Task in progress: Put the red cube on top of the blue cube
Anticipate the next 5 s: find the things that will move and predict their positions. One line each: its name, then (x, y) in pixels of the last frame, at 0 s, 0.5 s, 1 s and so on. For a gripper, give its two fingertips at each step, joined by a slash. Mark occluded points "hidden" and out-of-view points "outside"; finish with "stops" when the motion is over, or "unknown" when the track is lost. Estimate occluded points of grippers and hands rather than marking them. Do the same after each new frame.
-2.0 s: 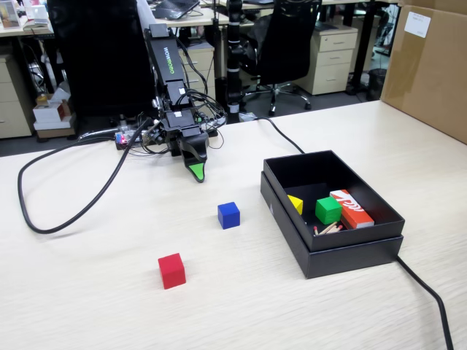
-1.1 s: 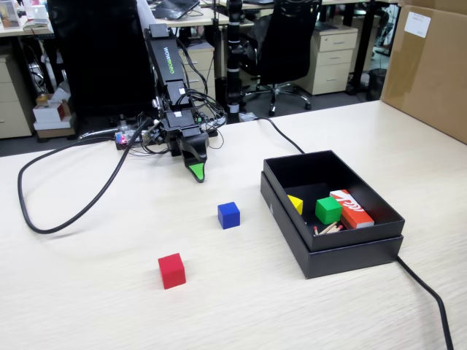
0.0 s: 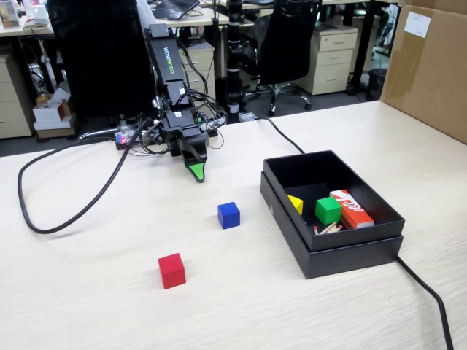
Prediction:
black robot gripper: (203, 160)/(201, 181) (203, 160)/(201, 181) (203, 160)/(201, 181) (203, 160)/(201, 181) (202, 161)/(200, 182) (196, 163)/(193, 177) (181, 163)/(179, 173) (167, 209)/(167, 206) (164, 246)/(166, 236) (173, 270)/(172, 255) (180, 278)/(176, 261)

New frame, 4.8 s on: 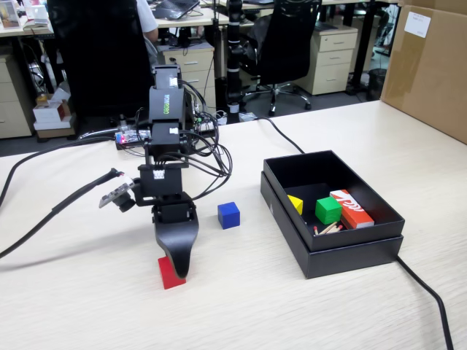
red cube: (172, 271) (172, 271) (171, 270) (169, 268) (188, 231) (207, 194) (223, 166) (224, 179) (225, 189) (225, 194) (225, 195)
black robot gripper: (182, 277)/(177, 260) (178, 279)/(173, 261) (174, 279)/(170, 262) (170, 278)/(169, 262) (189, 240)/(187, 228) (209, 202)/(206, 193) (225, 172)/(221, 166) (226, 185)/(222, 178) (227, 197)/(223, 188) (227, 201)/(223, 192) (228, 204)/(224, 194)

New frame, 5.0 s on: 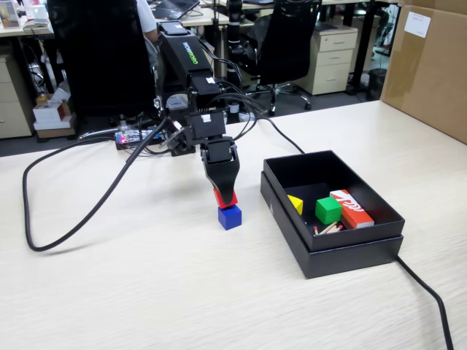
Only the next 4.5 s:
black robot gripper: (228, 204)/(224, 194) (228, 203)/(224, 194) (231, 199)/(224, 193) (230, 188)/(223, 189) (215, 164)/(207, 173) (198, 169)/(192, 176) (195, 166)/(191, 180) stops

